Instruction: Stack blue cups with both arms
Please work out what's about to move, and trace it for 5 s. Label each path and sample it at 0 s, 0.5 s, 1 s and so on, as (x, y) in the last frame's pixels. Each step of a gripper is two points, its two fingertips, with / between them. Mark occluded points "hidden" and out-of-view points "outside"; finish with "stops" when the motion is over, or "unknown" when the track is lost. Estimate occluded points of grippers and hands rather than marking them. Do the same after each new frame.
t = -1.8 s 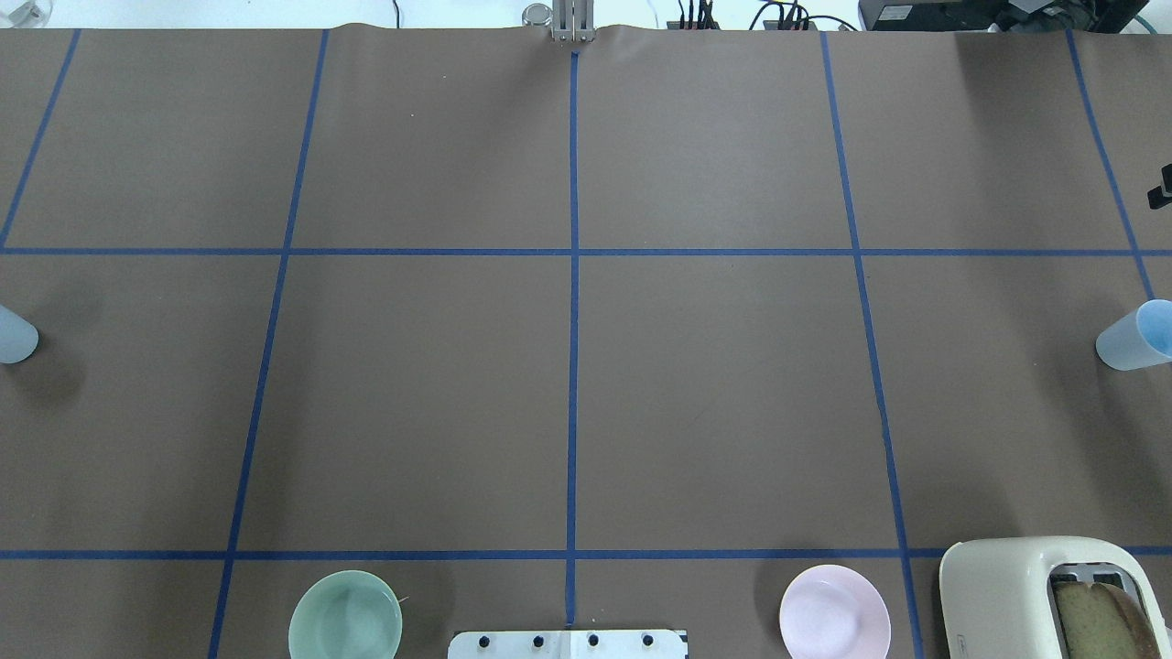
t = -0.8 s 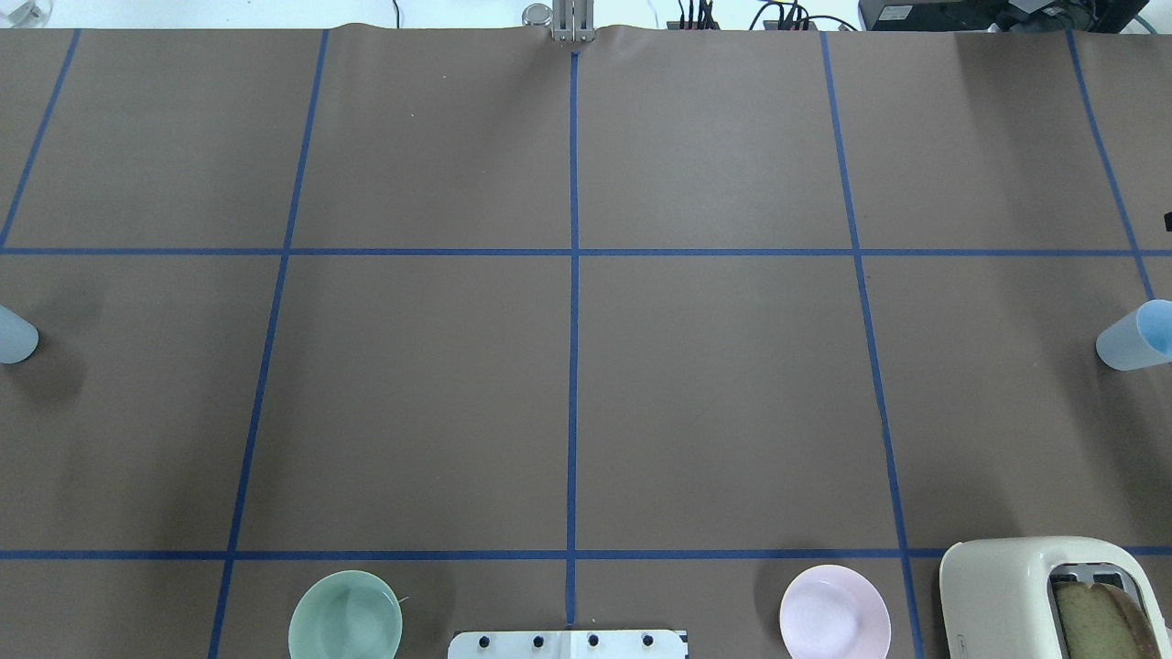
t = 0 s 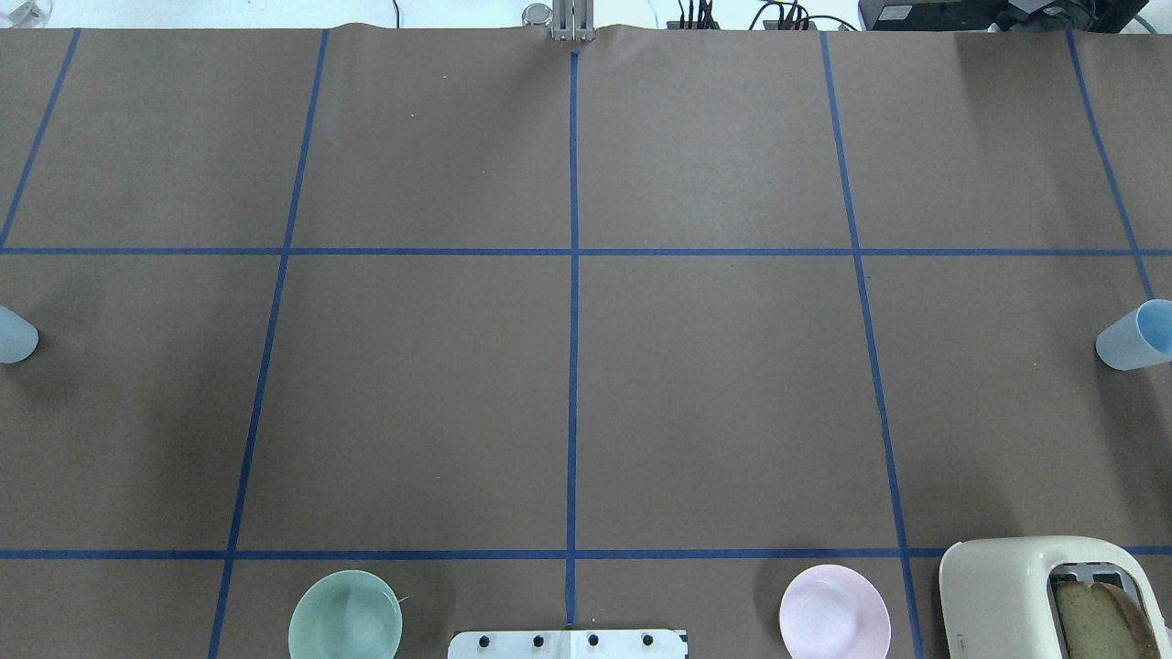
light blue cup: (7, 333) (7, 333) (7, 333) (7, 333) (7, 333) (7, 333) (7, 333) (7, 333) (7, 333) (10, 328) (18, 311)

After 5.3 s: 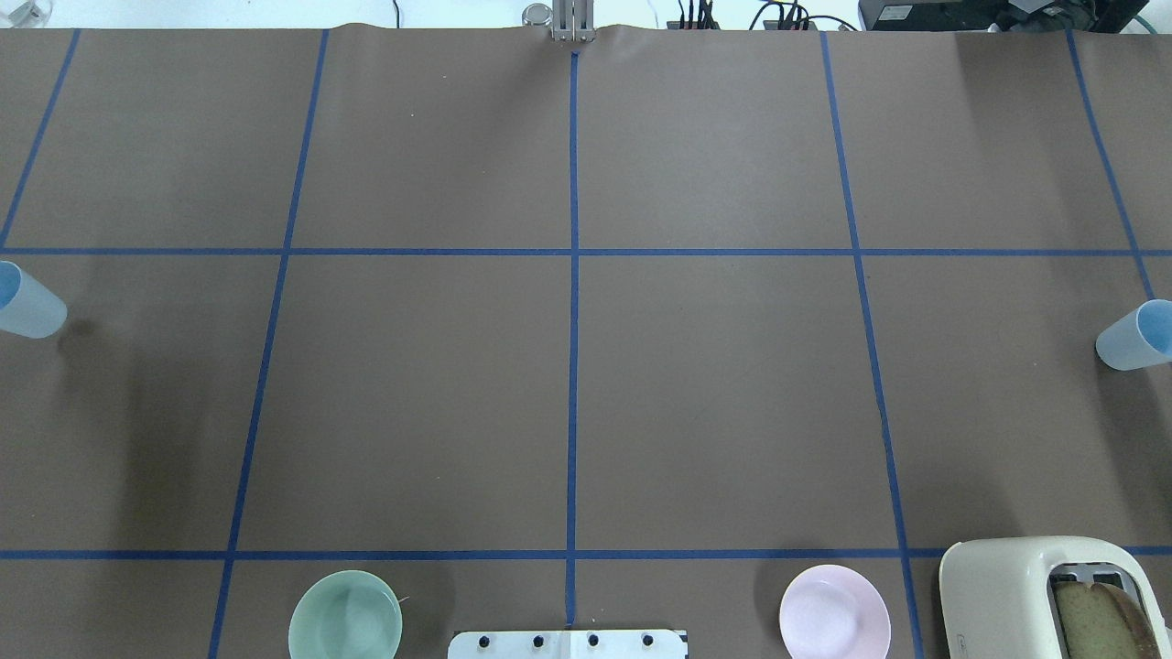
light blue cup: (24, 300) (65, 253) (143, 225) (234, 222) (302, 226) (321, 229) (335, 235) (358, 242) (436, 272) (507, 310) (557, 346)
light blue cup: (1139, 335) (1139, 335) (1139, 335) (1139, 335) (1139, 335) (1139, 335) (1134, 325) (1121, 299) (1067, 231) (1001, 166) (938, 115)
robot's left gripper: outside (26, 251)/(28, 251) (110, 227)/(112, 226) (215, 227)/(217, 227) (275, 233)/(277, 232) (291, 237)/(293, 236) (295, 240)/(297, 240) (313, 245)/(315, 244) (413, 273)/(415, 272) (500, 324)/(502, 323) (533, 352)/(535, 351)
robot's right gripper: outside outside (1170, 315)/outside (1167, 322)/outside (1169, 332)/outside (1168, 335)/outside (1169, 333)/outside (1157, 308)/(1159, 308) (1102, 242)/(1104, 242) (1011, 151)/(1013, 152) (962, 115)/(964, 115)

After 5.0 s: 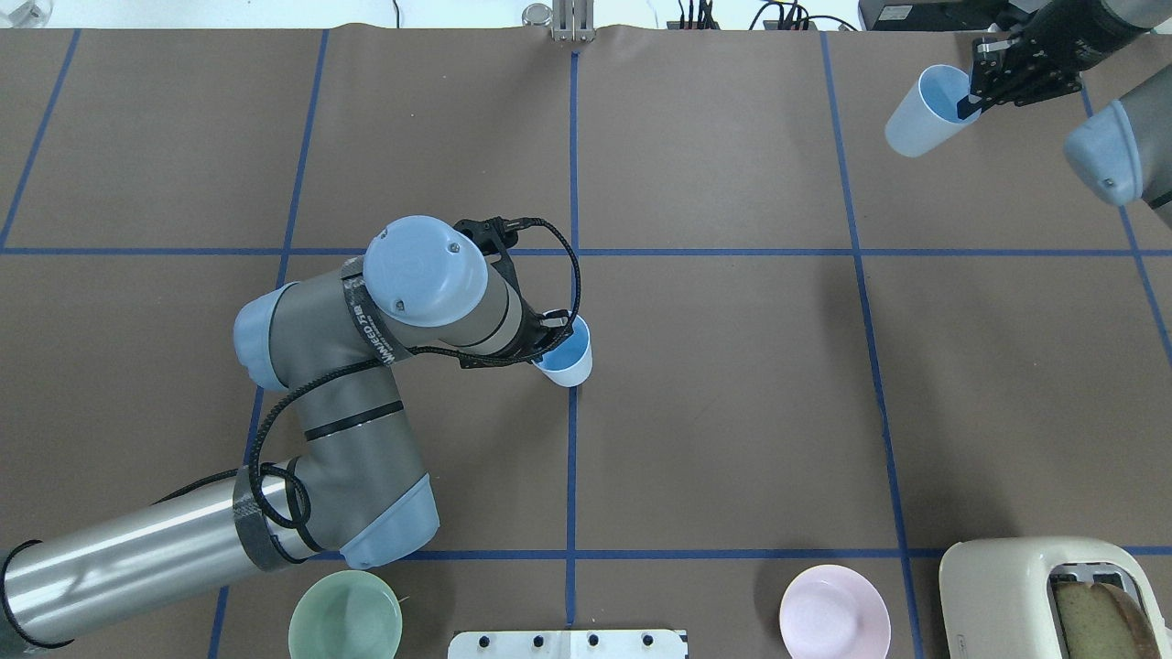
light blue cup: (932, 110) (924, 109) (917, 116) (892, 126) (787, 153) (683, 180) (607, 254) (571, 303) (564, 326) (562, 339) (563, 349)
robot's left gripper: (534, 354)/(536, 353) (539, 367)/(541, 366) (534, 372)/(546, 368) (529, 372)/(568, 362) (430, 284)/(501, 265) (174, 159)/(243, 148) outside/(62, 122) outside/(35, 125) stops
robot's right gripper: (960, 114)/(962, 114) (951, 112)/(953, 112) (945, 117)/(947, 117) (935, 122)/(937, 122) (849, 120)/(851, 120) (708, 186)/(711, 187) (636, 260)/(638, 260) (600, 310)/(603, 310) (596, 327)/(598, 327) (594, 341)/(597, 341) (598, 347)/(600, 348)

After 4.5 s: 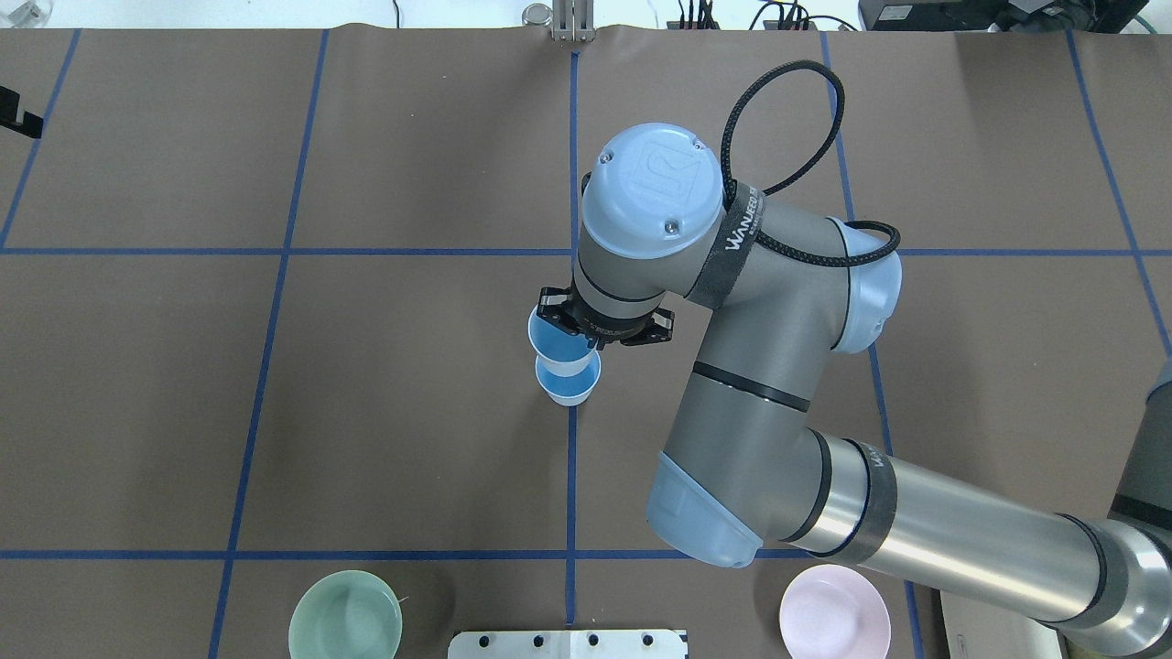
light blue cup: (562, 339) (563, 348) (564, 355) (564, 356) (563, 356) (563, 356) (568, 366) stops
robot's left gripper: outside/(35, 129) outside/(35, 128) outside/(37, 128) outside/(38, 129) outside/(38, 130) outside/(39, 129) outside/(39, 129) outside/(35, 135) outside outside outside
robot's right gripper: (594, 340)/(597, 341) (598, 347)/(600, 348) (595, 358)/(598, 358) (596, 360)/(598, 361) (596, 353)/(599, 354) (594, 354)/(597, 354) (583, 350)/(617, 355) (595, 284)/(675, 295) (798, 139)/(880, 149) (1088, 134)/(1167, 130) outside

